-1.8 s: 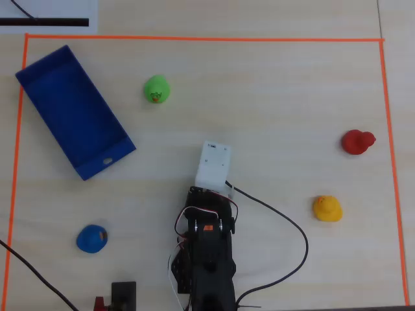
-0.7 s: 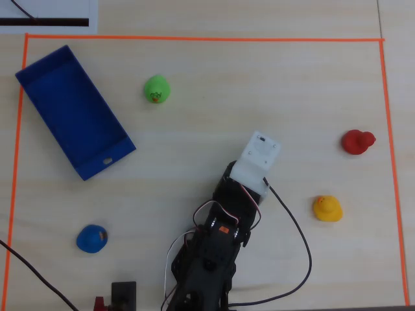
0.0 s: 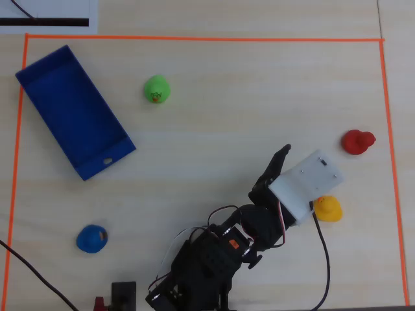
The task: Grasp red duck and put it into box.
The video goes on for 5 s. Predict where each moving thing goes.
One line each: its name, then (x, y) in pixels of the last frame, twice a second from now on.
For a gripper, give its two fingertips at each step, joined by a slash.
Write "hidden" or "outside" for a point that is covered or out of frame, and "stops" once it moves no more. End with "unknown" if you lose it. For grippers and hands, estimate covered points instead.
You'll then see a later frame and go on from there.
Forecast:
gripper: (313, 168)/(296, 149) (377, 150)/(360, 122) outside/(403, 120) (399, 157)/(386, 131) (388, 158)/(373, 131) (382, 150)/(367, 125) (382, 149)/(367, 125) (375, 151)/(360, 128) (374, 149)/(360, 126) (368, 147)/(354, 125) (372, 145)/(363, 131)

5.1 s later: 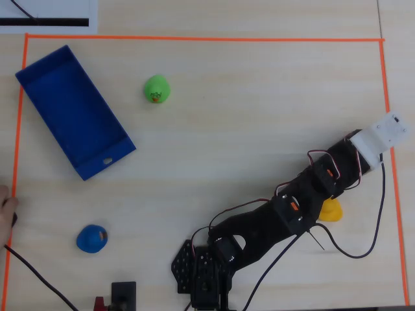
red duck: hidden hidden (244, 96) (178, 111) (93, 117) (73, 120) (83, 131) (84, 128) stops
gripper: (373, 144)/(368, 137) (371, 147)/(370, 143) (304, 99)/(303, 95) (174, 113)/(170, 110) (100, 118)/(95, 116) (75, 102)/(66, 100) (116, 84)/(104, 80) (194, 106)/(194, 106) (200, 158)/(200, 158) (201, 192)/(201, 192) (202, 193)/(202, 193)

